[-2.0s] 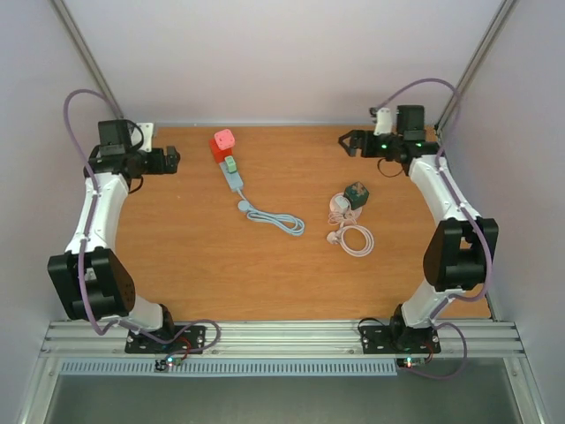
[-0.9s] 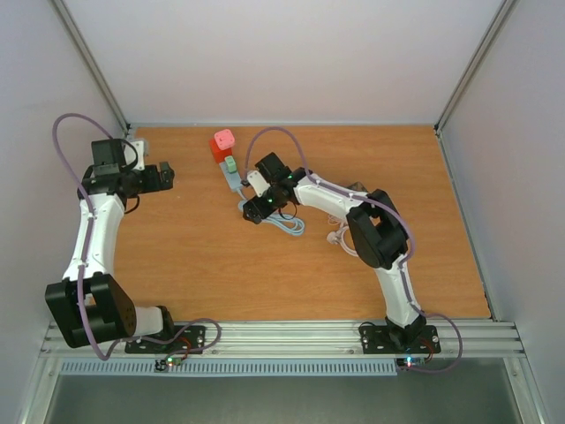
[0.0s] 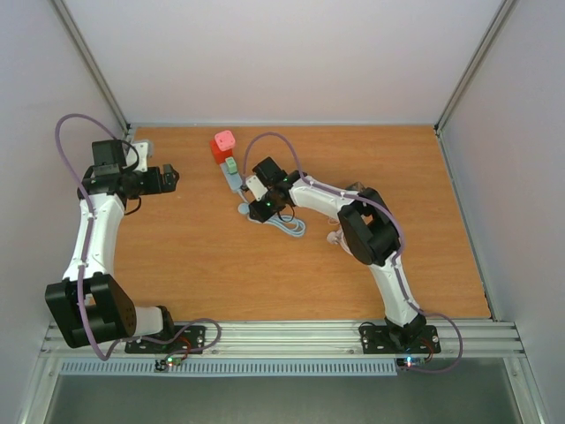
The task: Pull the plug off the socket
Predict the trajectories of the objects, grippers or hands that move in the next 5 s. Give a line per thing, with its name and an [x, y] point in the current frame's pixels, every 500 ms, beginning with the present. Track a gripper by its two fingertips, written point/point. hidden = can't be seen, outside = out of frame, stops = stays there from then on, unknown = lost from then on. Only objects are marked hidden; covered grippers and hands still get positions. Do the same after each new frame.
pink plug adapter: [225, 140] [234, 158] [246, 180] [255, 193] [257, 196] [257, 196] [256, 199] [255, 207] [256, 218] [262, 231] [264, 238]
red cube socket: [222, 150] [230, 169] [243, 190] [251, 204] [253, 207] [253, 207] [253, 209] [253, 217] [254, 230] [260, 244] [263, 250]
light blue power strip: [230, 173] [239, 191] [254, 213] [265, 225] [267, 228] [267, 228] [268, 230] [269, 236] [272, 245] [280, 254] [284, 257]
small green adapter: [231, 165] [241, 184] [256, 206] [267, 218] [270, 221] [270, 221] [271, 223] [272, 229] [276, 239] [286, 247] [289, 251]
coiled light blue cord: [274, 221] [289, 241] [310, 263] [329, 273] [334, 276] [334, 276] [336, 277] [342, 279] [351, 283] [363, 285] [367, 286]
robot's left gripper: [148, 178]/[179, 176] [151, 177]/[181, 176] [155, 178]/[184, 177] [158, 179]/[186, 180] [157, 181]/[186, 182] [153, 180]/[182, 182] [152, 186]/[182, 188] [160, 183]/[188, 188] [171, 185]/[196, 195] [203, 202]/[216, 225] [226, 213]/[233, 235]
robot's right gripper: [253, 218]/[256, 211] [267, 238]/[270, 232] [289, 264]/[291, 257] [311, 277]/[312, 269] [300, 266]/[305, 246] [280, 242]/[290, 223] [275, 247]/[284, 230] [276, 246]/[282, 233] [289, 261]/[291, 246] [304, 267]/[302, 252] [312, 275]/[307, 248]

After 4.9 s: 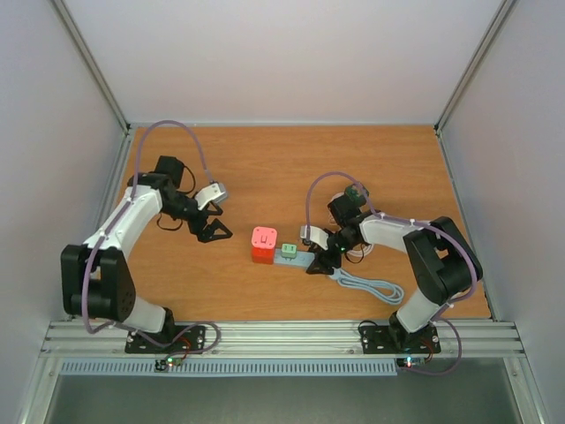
robot's left gripper: [224, 212]/[231, 235] [247, 211]/[250, 229] [260, 224]/[261, 235] [261, 227]/[260, 235] [258, 229]/[257, 236] [257, 226]/[256, 235] [256, 221]/[256, 238] [256, 228]/[254, 243] [262, 236]/[261, 250] [261, 233]/[261, 239] [261, 235]/[260, 240]
robot's right gripper: [312, 273]/[306, 250] [304, 261]/[301, 231] [301, 258]/[300, 229] [299, 256]/[300, 227] [295, 254]/[296, 224] [280, 265]/[278, 233] [269, 267]/[266, 234] [267, 264]/[265, 235] [264, 260]/[263, 236] stops

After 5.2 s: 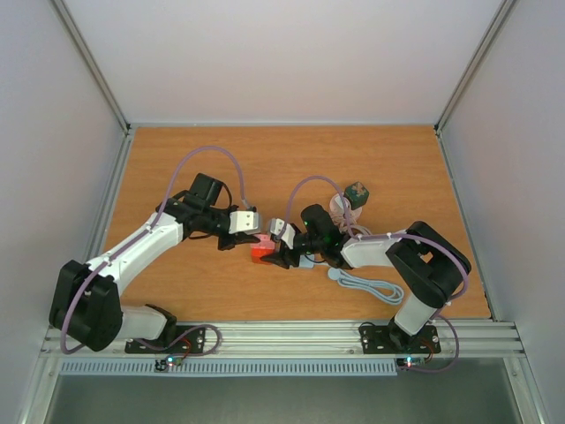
pink plug adapter: [262, 241] [261, 240] [260, 237] [261, 235] [262, 230] [262, 230] [262, 231] [263, 220] [268, 191] [266, 182] [264, 180]
robot's left gripper: [261, 235]/[260, 240] [260, 236]/[259, 241] [261, 230]/[260, 235] [260, 230]/[260, 235] [259, 220]/[258, 226] [260, 223]/[259, 228] [260, 223]/[259, 229] [257, 209]/[256, 226] [231, 165]/[244, 199] [239, 165]/[252, 195] [251, 169]/[262, 199]
robot's right gripper: [264, 260]/[263, 238] [264, 261]/[263, 239] [264, 261]/[263, 239] [265, 265]/[265, 233] [268, 251]/[270, 219] [273, 241]/[274, 219] [271, 236]/[271, 227] [269, 229]/[269, 223] [279, 193]/[279, 187] [277, 181]/[276, 176] [277, 181]/[277, 176]

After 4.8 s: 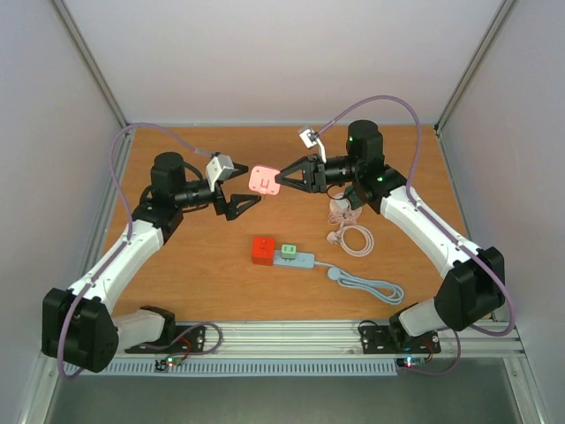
pink plug adapter: [264, 180] [265, 179] [264, 182] [265, 182] [266, 189] [266, 193] [267, 193] [255, 178] hidden hidden hidden
robot's left gripper: [249, 169]/[261, 199] [254, 170]/[264, 202] [257, 170]/[264, 194] [260, 170]/[265, 186] [262, 171]/[266, 186] [261, 188]/[261, 197] [261, 189]/[261, 193] [246, 173]/[248, 176] [209, 160]/[214, 164] [174, 161]/[177, 165] [157, 148]/[160, 152]
robot's right gripper: [277, 180]/[276, 176] [277, 180]/[276, 176] [275, 184]/[275, 179] [275, 185]/[275, 180] [276, 190]/[275, 185] [276, 194]/[276, 189] [277, 198]/[276, 187] [276, 202]/[278, 172] [283, 181]/[297, 145] [293, 168]/[316, 137] [295, 175]/[318, 145]

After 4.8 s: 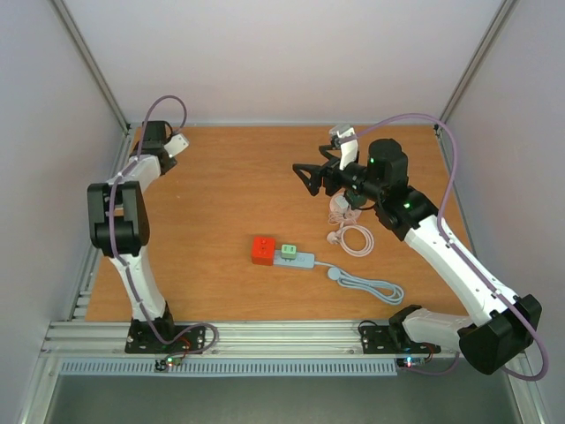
robot's left gripper: [158, 152]/[161, 156] [158, 151]/[160, 155] [158, 156]/[163, 163] [158, 154]/[173, 173] [161, 148]/[182, 171] [176, 164]/[197, 185] [218, 195]/[227, 224] [242, 223]/[242, 255] [253, 227]/[251, 258] [253, 235]/[251, 266] [251, 240]/[250, 261]
robot's right gripper: [295, 172]/[319, 143] [295, 175]/[317, 145] [294, 183]/[314, 151] [290, 191]/[306, 159] [285, 205]/[293, 172] [288, 226]/[288, 194] [299, 256]/[296, 231] [291, 258]/[289, 238] [286, 257]/[284, 246] [279, 258]/[278, 248] [275, 258]/[274, 249]

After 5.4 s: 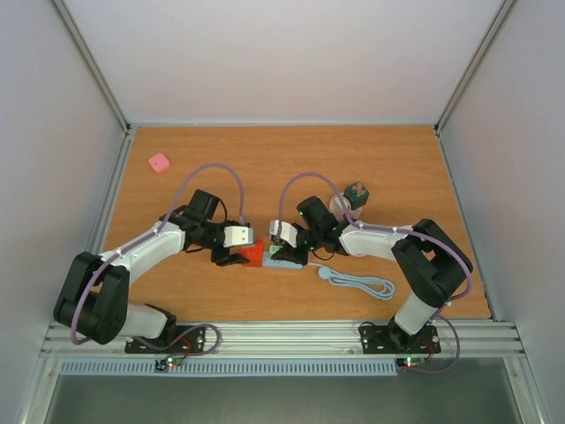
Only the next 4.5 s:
robot's left gripper: [251, 240]/[250, 261] [247, 241]/[247, 262] [247, 241]/[249, 261] [246, 239]/[247, 260] [251, 229]/[252, 259] [253, 234]/[252, 261] [253, 238]/[251, 258] [250, 236]/[250, 256] [250, 237]/[248, 258] [257, 233]/[254, 255]

